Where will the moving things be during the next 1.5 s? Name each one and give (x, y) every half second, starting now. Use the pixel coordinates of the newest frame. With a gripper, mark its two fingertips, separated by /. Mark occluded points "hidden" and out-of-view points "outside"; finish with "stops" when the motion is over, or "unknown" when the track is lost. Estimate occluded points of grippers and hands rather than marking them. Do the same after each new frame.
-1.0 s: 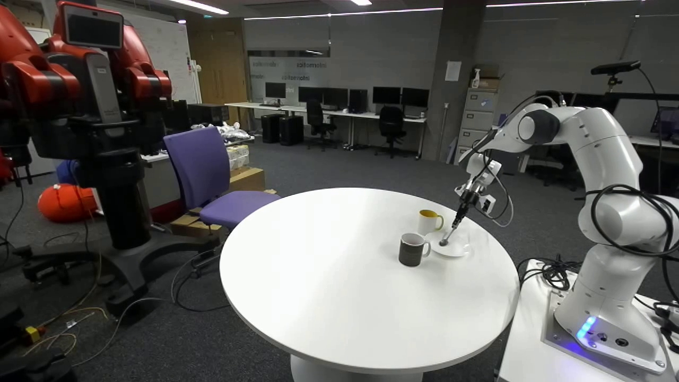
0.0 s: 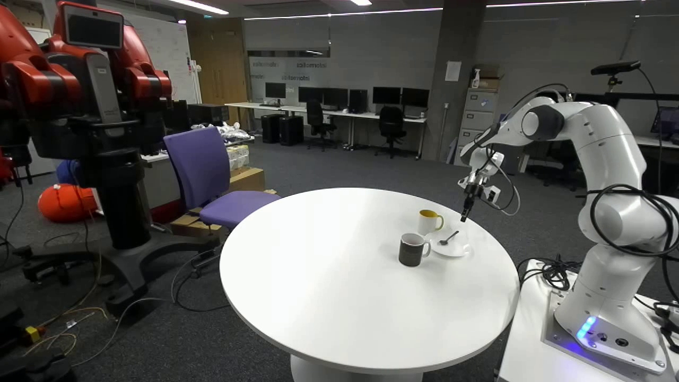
gripper: (463, 221)/(464, 217) (474, 194)/(474, 192) (473, 162)/(471, 162) (474, 143)/(470, 146)

